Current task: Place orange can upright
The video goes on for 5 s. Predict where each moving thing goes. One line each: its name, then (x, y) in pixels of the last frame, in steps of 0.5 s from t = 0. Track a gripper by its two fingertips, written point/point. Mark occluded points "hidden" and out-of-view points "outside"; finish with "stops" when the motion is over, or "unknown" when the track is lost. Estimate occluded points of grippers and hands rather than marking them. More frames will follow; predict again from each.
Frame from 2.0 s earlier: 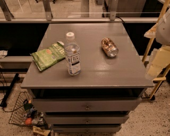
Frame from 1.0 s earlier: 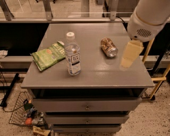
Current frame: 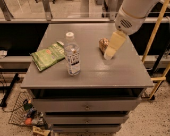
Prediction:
orange can: (107, 48) (108, 48) (109, 48) (109, 48) (109, 47) (109, 47) (109, 47) (109, 46) (108, 44) (108, 40) (108, 36)
robot gripper: (107, 58)/(124, 30) (104, 52)/(126, 32) (101, 46)/(129, 34) (98, 43)/(127, 37) (94, 46)/(119, 39) (94, 48)/(113, 42) (99, 48)/(111, 43) (99, 47)/(111, 42) (98, 44)/(110, 39) (96, 39)/(108, 34) (95, 33)/(105, 28)

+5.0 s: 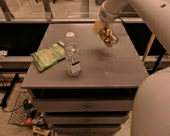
orange can: (108, 36) (110, 35) (109, 35) (111, 35) (113, 36) (115, 37) (115, 37) (114, 39) (113, 40) (112, 41) (111, 41)
robot gripper: (95, 33)/(105, 28) (96, 31)/(106, 26) (96, 31)/(106, 25) (99, 30)/(107, 24) (102, 29)/(110, 23) (106, 30)/(112, 23) (107, 31)/(113, 24) (106, 33)/(112, 26) (105, 34)/(112, 27) (105, 35)/(111, 27) (103, 36)/(110, 27)

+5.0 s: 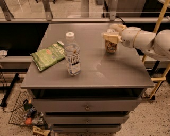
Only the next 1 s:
robot gripper: (103, 36)/(110, 27) (100, 42)/(120, 21) (103, 39)/(123, 19)

